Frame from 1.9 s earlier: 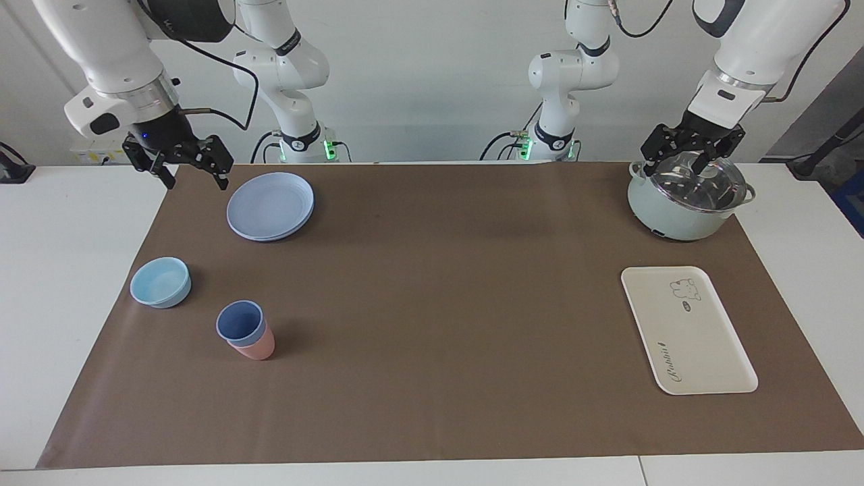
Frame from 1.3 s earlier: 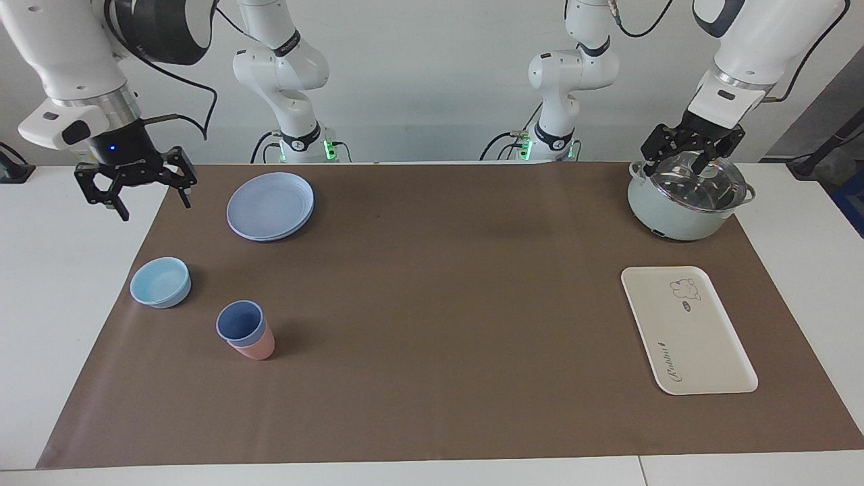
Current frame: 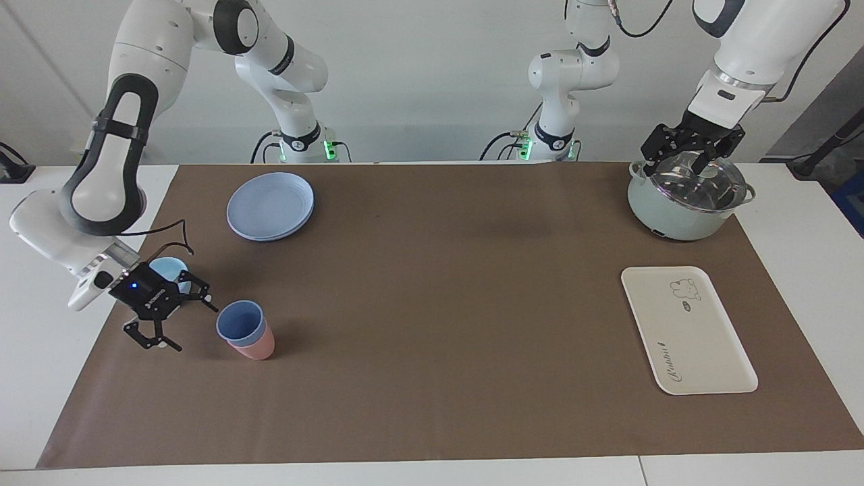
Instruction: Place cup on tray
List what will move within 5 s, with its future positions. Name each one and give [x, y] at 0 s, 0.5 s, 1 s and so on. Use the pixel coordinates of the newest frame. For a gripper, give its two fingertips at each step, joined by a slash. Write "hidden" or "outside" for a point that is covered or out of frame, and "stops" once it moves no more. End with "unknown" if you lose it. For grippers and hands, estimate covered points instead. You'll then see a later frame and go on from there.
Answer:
blue cup: [244, 328] [245, 329] [246, 329] [247, 329] [248, 330] [247, 333] [246, 334] [280, 329] [312, 318] [362, 306] [401, 293]
pink cup: [251, 336] [252, 337] [252, 337] [253, 337] [254, 338] [254, 339] [253, 341] [287, 335] [315, 318] [359, 305] [396, 293]
robot's left gripper: [650, 172]/[695, 170] [650, 172]/[695, 170] [650, 172]/[695, 170] [650, 172]/[695, 170] [650, 172]/[695, 170] [650, 172]/[695, 170] [647, 172]/[692, 170] [649, 174]/[694, 172] [626, 189]/[660, 187] [564, 252]/[589, 240] [476, 282]/[498, 270]
robot's right gripper: [182, 349]/[216, 314] [211, 353]/[240, 318] [232, 354]/[260, 319] [239, 354]/[266, 319] [248, 356]/[276, 321] [248, 358]/[273, 329] [239, 362]/[267, 333] [276, 355]/[311, 328] [300, 337]/[338, 316] [341, 322]/[379, 306] [375, 305]/[411, 294]

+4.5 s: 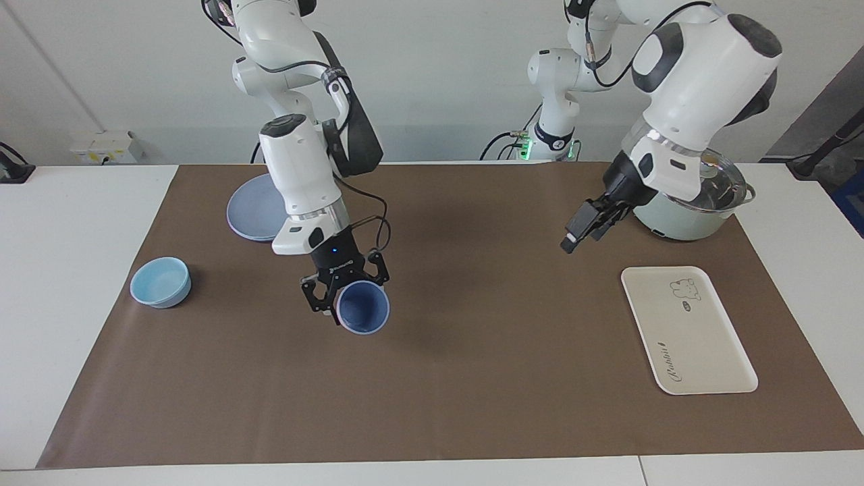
blue cup: [362, 306] [401, 293] [406, 290] [408, 290] [418, 288] [480, 286] [657, 295] [753, 289] [724, 298] [715, 301] [708, 300]
pink cup: [359, 305] [396, 293] [400, 290] [400, 290] [400, 290] [398, 291] [372, 303] [317, 323] [257, 337] [247, 348] [246, 350]
robot's left gripper: [564, 252]/[589, 239] [476, 282]/[498, 270] [432, 302]/[455, 292] [415, 295]/[429, 290] [424, 291]/[427, 290] [494, 284]/[497, 283] [688, 294]/[690, 292] [778, 287]/[781, 286] [744, 295]/[746, 294] [740, 299]/[757, 294] [744, 269]/[781, 262]
robot's right gripper: [341, 322]/[379, 306] [375, 305]/[411, 294] [377, 302]/[412, 291] [378, 302]/[413, 290] [378, 301]/[413, 290] [377, 302]/[412, 291] [349, 314]/[388, 304] [299, 340]/[339, 322] [246, 356]/[282, 331] [238, 369]/[270, 342] [237, 371]/[268, 345]

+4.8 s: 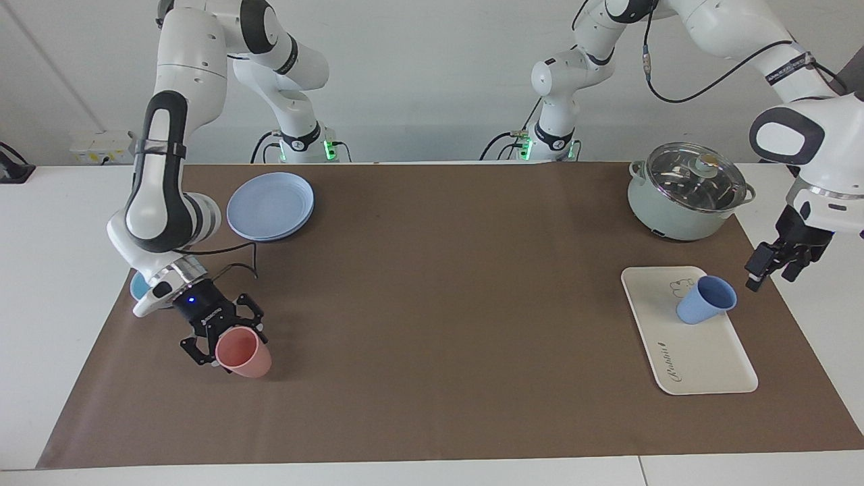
pink cup: [243, 351] [250, 350] [254, 346] [256, 340] stops
robot's left gripper: [754, 289]/[785, 279] [703, 245]/[748, 239] [659, 201]/[707, 197] [655, 198]/[700, 193] [654, 197]/[699, 193] [658, 197]/[703, 193] stops
robot's right gripper: [234, 371]/[266, 345] [241, 369]/[271, 343] [246, 365]/[276, 339] [250, 357]/[279, 331] [241, 356]/[278, 327] [240, 349]/[281, 321] [247, 341]/[289, 313] [234, 325]/[281, 301] [220, 278]/[269, 266] [187, 219]/[235, 221] [173, 184]/[222, 189]

